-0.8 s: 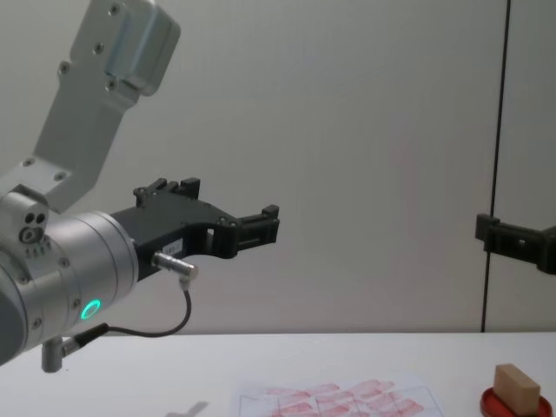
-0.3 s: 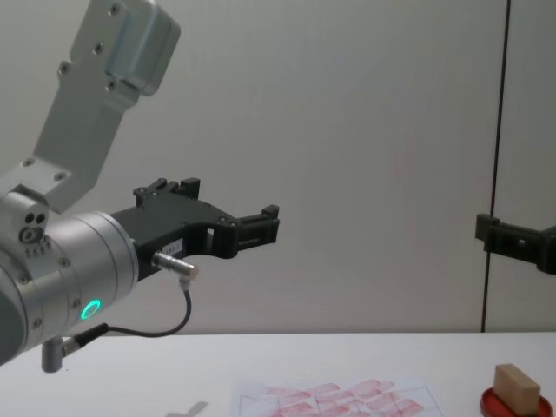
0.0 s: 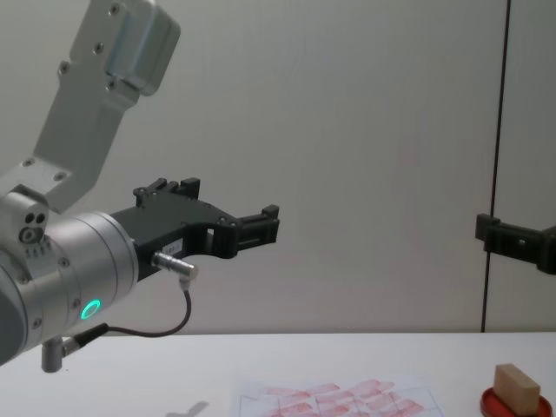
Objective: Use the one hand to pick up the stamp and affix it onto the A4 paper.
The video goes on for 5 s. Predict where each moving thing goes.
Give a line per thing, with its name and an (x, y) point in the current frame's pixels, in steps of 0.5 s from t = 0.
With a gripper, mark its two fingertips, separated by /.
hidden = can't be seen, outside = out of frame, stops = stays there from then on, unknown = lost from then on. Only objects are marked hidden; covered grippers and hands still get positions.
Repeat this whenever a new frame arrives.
wooden block stamp: (516, 389) (516, 389) (516, 389) (516, 389) (516, 389) (516, 389) (516, 391) (521, 397) (526, 394) (509, 340) (478, 315)
robot's right gripper: (483, 217)/outside (483, 228)/outside (496, 272)/outside (503, 324)/outside (496, 354)/outside (488, 369)/(541, 363) (498, 374)/(519, 372) (510, 387)/(527, 386) (514, 389)/(531, 389) (500, 318)/(517, 317) (468, 286)/(485, 284)

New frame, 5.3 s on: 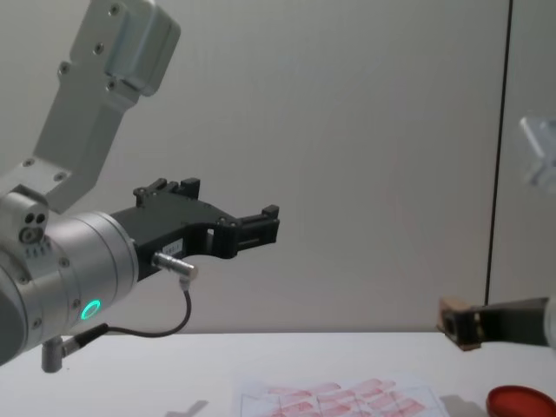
wooden block stamp: (459, 324) (427, 355) (407, 376) (400, 385) (402, 383) (411, 339) (436, 275) (479, 281) (517, 335) (524, 382) (522, 387)
robot's right gripper: (450, 307)/(466, 304) (418, 338)/(433, 335) (395, 365)/(410, 361) (389, 380)/(403, 376) (392, 380)/(406, 377) (400, 332)/(415, 329) (425, 246)/(440, 245) (476, 260)/(492, 258) (506, 321)/(522, 318) (510, 373)/(527, 370) (491, 372)/(538, 363)

